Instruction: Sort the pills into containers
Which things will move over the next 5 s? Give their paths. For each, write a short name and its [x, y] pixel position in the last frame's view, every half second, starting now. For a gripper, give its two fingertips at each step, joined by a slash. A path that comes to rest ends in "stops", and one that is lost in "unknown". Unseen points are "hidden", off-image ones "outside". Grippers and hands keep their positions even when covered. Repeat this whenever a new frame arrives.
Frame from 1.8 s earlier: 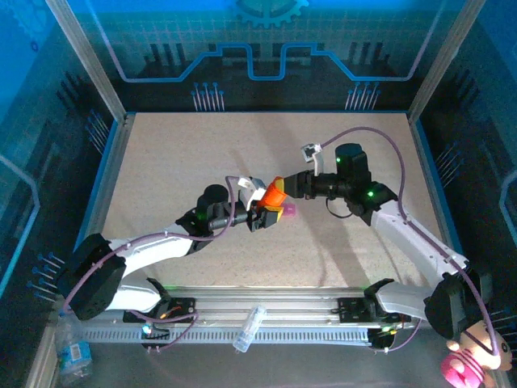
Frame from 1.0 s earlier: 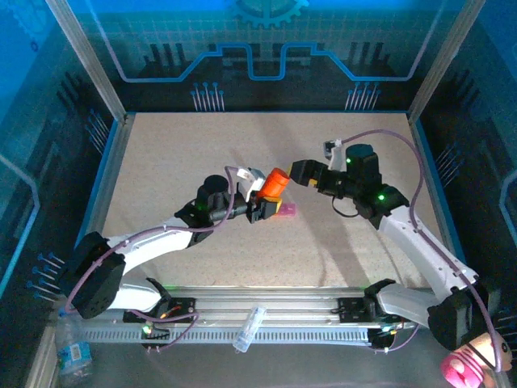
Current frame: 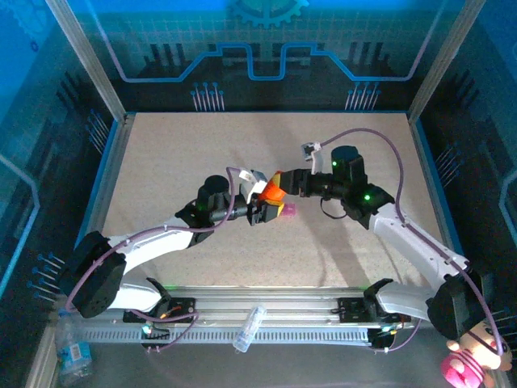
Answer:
robot's right gripper: [277, 174]/[285, 175] [293, 167]/[307, 172] [281, 166]/[297, 177] [279, 171]/[288, 175] [278, 175]/[288, 175] [301, 165]/[315, 179] [282, 169]/[297, 182] [282, 170]/[290, 176] [279, 171]/[285, 173] [304, 160]/[316, 174] [285, 167]/[299, 180]

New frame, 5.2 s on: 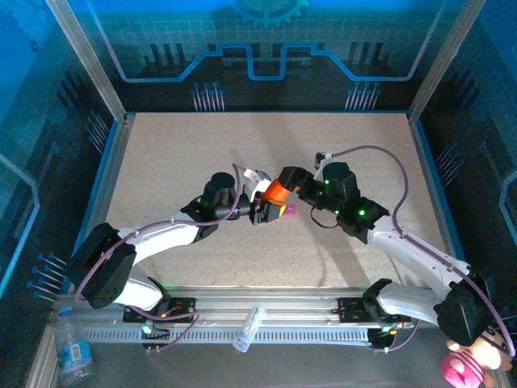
robot's right gripper: [283, 168]/[295, 179] [281, 170]/[288, 172] [280, 170]/[290, 170] [286, 166]/[301, 176] [279, 171]/[292, 178] [282, 173]/[289, 175] [292, 165]/[305, 172] [286, 167]/[301, 179] [283, 170]/[292, 175] [280, 174]/[289, 174] [296, 164]/[311, 175]

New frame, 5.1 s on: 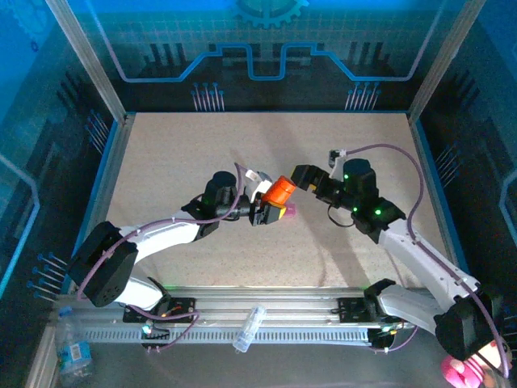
robot's right gripper: [295, 167]/[310, 178] [280, 171]/[294, 180] [282, 171]/[290, 177] [288, 175]/[294, 174] [288, 173]/[294, 171] [295, 165]/[309, 171] [281, 169]/[297, 182] [280, 172]/[288, 178] [287, 174]/[292, 172] [284, 173]/[294, 170] [295, 166]/[310, 178]

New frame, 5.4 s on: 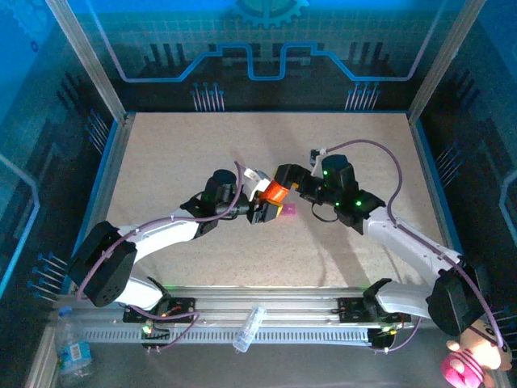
orange bottle cap: [283, 180] [285, 181] [287, 181] [286, 181] [283, 179] [282, 179] [281, 178] [294, 179] [309, 189] [321, 205] [325, 213]
robot's right gripper: [278, 168]/[293, 179] [281, 170]/[289, 175] [286, 173]/[291, 171] [285, 173]/[291, 171] [292, 163]/[307, 170] [285, 169]/[302, 181] [277, 169]/[291, 178] [286, 172]/[292, 174] [300, 164]/[304, 164] [321, 185]/[330, 189] [329, 215]/[341, 220]

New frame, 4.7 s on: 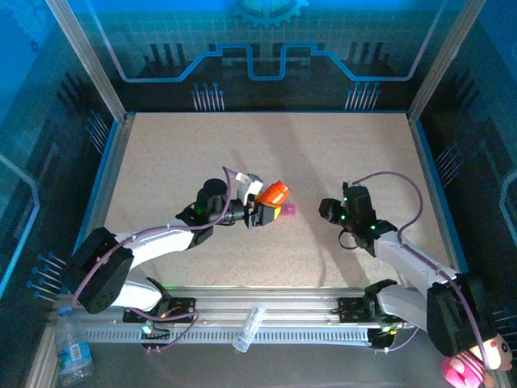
orange pill bottle: [272, 196] [270, 195] [266, 196] [261, 203] [255, 211] [252, 216] [252, 215] [253, 211] stops
robot's left gripper: [274, 197]/[280, 206] [272, 195]/[279, 204] [268, 195]/[275, 204] [262, 201]/[270, 209] [254, 215]/[262, 222] [250, 218]/[260, 225] [248, 221]/[258, 226] [249, 216]/[259, 222] stops
robot's right gripper: [327, 201]/[338, 206] [326, 213]/[339, 217] [317, 206]/[339, 213] [312, 197]/[334, 204] [300, 196]/[320, 202] [292, 200]/[308, 203] [290, 200]/[305, 204] stops

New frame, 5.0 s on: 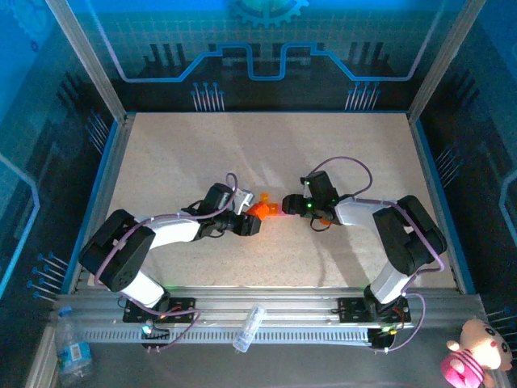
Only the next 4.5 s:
robot's right gripper: [286, 202]/[301, 205] [286, 202]/[301, 205] [283, 202]/[298, 204] [280, 196]/[297, 198] [282, 195]/[285, 196] [278, 204]/[279, 204] [277, 207]/[278, 207] [276, 205]/[278, 205] [274, 196]/[276, 196] [275, 200]/[277, 201]

